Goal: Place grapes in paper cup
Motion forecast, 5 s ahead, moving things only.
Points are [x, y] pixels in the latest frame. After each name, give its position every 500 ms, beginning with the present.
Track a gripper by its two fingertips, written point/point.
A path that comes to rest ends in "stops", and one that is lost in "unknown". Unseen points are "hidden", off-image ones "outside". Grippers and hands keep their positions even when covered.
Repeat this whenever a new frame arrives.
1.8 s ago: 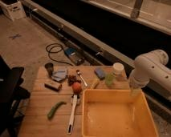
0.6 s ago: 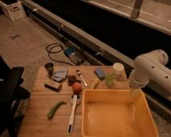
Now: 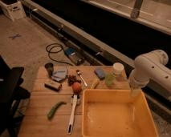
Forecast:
robot's right gripper: [132, 98]/[128, 82] [131, 96]/[127, 80] [118, 84]/[111, 69] [107, 82]/[99, 66] [106, 82]/[99, 66] [92, 83]/[85, 69] [81, 86]/[73, 73] [78, 81]/[71, 69] [79, 81]/[72, 70] [77, 82]/[71, 70] [71, 85]/[67, 73]

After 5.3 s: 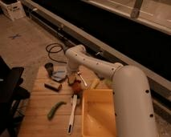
bunch of red grapes: [73, 80] [73, 80] [73, 80] [73, 81] [72, 79] [73, 70] [80, 61] [94, 56] [106, 54] [113, 56] [115, 57]
robot's right gripper: [71, 85]/[68, 74] [72, 85]/[70, 75] [74, 86]/[72, 78] [73, 83]/[73, 82] [72, 80]/[72, 79] [72, 71]/[72, 70] [81, 62]/[81, 61] [96, 58]/[96, 57] [107, 56]/[107, 55] [115, 59]/[115, 58] [115, 59]/[115, 58]

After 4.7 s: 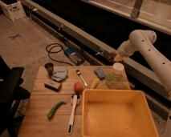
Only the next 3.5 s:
bunch of red grapes: [115, 57] [115, 57] [119, 57] [121, 58] [119, 62] [118, 64] [118, 66] [118, 66]
robot's right gripper: [115, 59]/[115, 58] [115, 59]/[115, 58] [120, 58]/[120, 57] [121, 60]/[121, 59] [118, 68]/[120, 60] [117, 71]/[120, 59] [119, 69]/[123, 58] [121, 64]/[126, 51]

